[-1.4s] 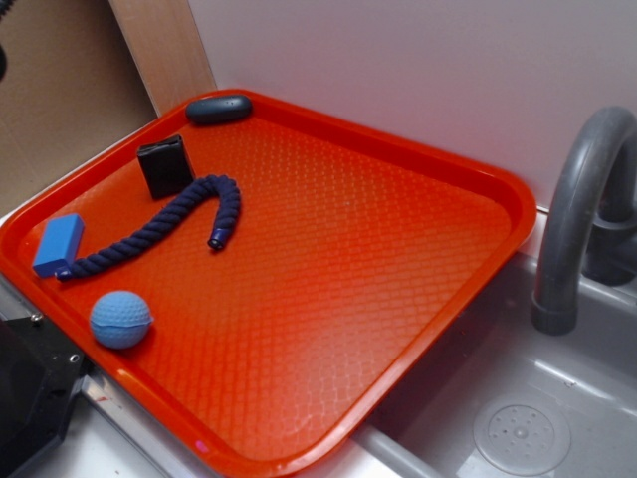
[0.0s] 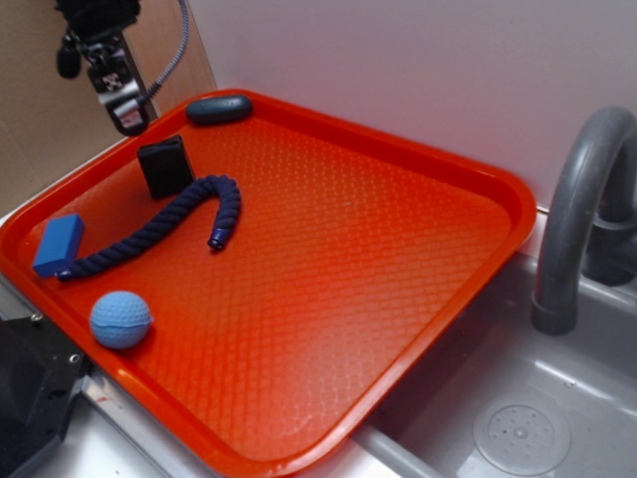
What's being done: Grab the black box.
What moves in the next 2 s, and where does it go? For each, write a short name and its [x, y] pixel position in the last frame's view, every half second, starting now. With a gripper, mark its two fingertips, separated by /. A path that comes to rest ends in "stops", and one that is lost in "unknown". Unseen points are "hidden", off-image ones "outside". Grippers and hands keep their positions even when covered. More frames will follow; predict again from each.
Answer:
black box: [165, 167] [165, 169] [162, 168] [166, 72] hidden
robot's right gripper: [127, 95]/[139, 125] [164, 154]/[175, 182] [163, 170]/[173, 190] [168, 70]/[188, 85] outside

